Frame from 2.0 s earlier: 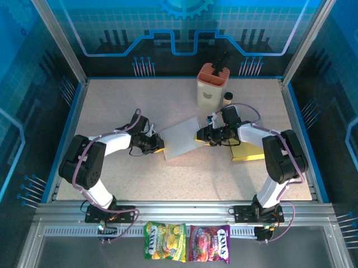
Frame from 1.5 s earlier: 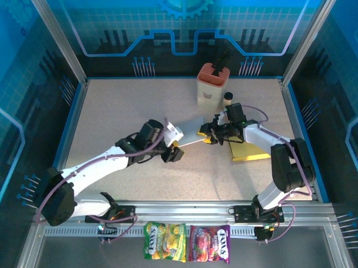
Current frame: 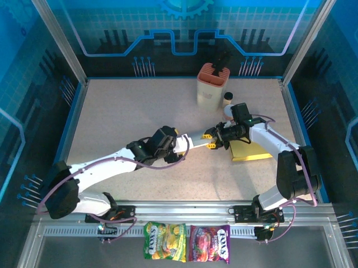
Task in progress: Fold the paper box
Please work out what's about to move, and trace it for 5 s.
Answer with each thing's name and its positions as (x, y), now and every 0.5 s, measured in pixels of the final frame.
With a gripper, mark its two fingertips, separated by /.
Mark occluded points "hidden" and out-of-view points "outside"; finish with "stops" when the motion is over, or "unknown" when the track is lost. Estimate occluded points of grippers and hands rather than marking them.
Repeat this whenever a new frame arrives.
white paper box: (187, 142) (187, 143) (187, 146) (184, 153) (183, 156) stops
robot's left gripper: (177, 135)/(182, 152) (180, 139)/(182, 151) (180, 146)/(181, 152) (173, 156)/(175, 162) (175, 156)/(177, 164) (176, 156)/(178, 165) (176, 155)/(180, 164) stops
robot's right gripper: (202, 139)/(205, 144) (203, 139)/(205, 144) (202, 139)/(205, 148) (212, 131)/(218, 141) (207, 141)/(214, 142) (210, 149)/(218, 146) (207, 149)/(214, 144) (207, 148)/(210, 145) (207, 146)/(210, 144) stops

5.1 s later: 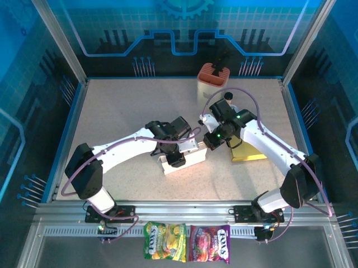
robot's left gripper: (178, 155)/(181, 163) (178, 155)/(181, 162) (179, 155)/(181, 161) (179, 154)/(182, 161) (177, 149)/(182, 158) (174, 145)/(180, 152) (155, 144)/(162, 148) (147, 159)/(154, 161) (152, 156)/(158, 158) stops

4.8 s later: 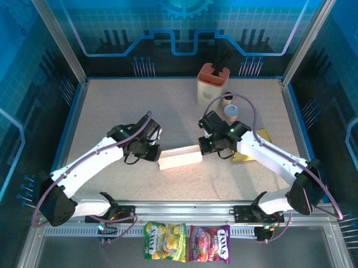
robot's right gripper: (205, 147)/(205, 147) (205, 147)/(205, 147) (205, 147)/(205, 147) (205, 147)/(205, 147) (205, 147)/(206, 147) (205, 147)/(206, 147) (205, 146)/(205, 146) (205, 147)/(206, 147) (203, 151)/(208, 150) (207, 146)/(215, 151) (206, 148)/(209, 160)

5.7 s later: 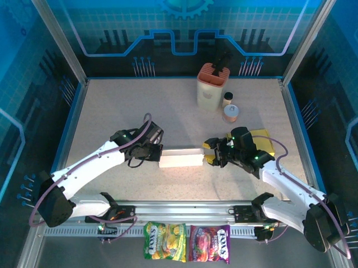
white paper box: (181, 157) (181, 157) (181, 157) (180, 157) (180, 158) (180, 158) (180, 158) (181, 158) (181, 158) (183, 160) (186, 164)
robot's left gripper: (156, 155)/(156, 155) (156, 155)/(157, 155) (153, 155)/(158, 156) (147, 148)/(154, 145) (151, 155)/(157, 152) (151, 154)/(156, 151) (153, 156)/(157, 154) (154, 155)/(158, 154) (157, 155)/(159, 154) (157, 157)/(160, 156) (156, 177)/(159, 177)
robot's right gripper: (203, 145)/(205, 156) (203, 150)/(205, 155) (204, 151)/(205, 155) (203, 151)/(205, 155) (203, 151)/(205, 155) (203, 151)/(205, 155) (203, 152)/(205, 155) (204, 152)/(206, 155) (205, 152)/(207, 154) (205, 155)/(207, 156) (213, 175)/(217, 176)

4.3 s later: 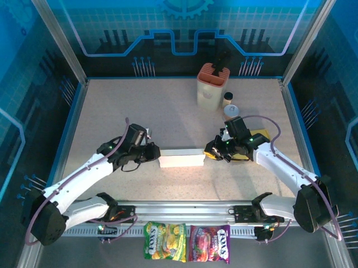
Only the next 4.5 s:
white paper box: (182, 158) (186, 163) (187, 166) stops
robot's left gripper: (157, 155)/(159, 154) (159, 169)/(161, 169) (160, 172)/(165, 171) (141, 143)/(156, 135) (110, 136)/(131, 130) (110, 137)/(129, 134) (114, 133)/(133, 132) (112, 125)/(131, 123) stops
robot's right gripper: (205, 153)/(207, 155) (210, 169)/(212, 169) (212, 172)/(220, 174) (230, 140)/(249, 146) (244, 142)/(265, 142) (240, 132)/(259, 132) (238, 131)/(258, 131) (236, 119)/(255, 119) (235, 123)/(255, 122) (233, 123)/(252, 122)

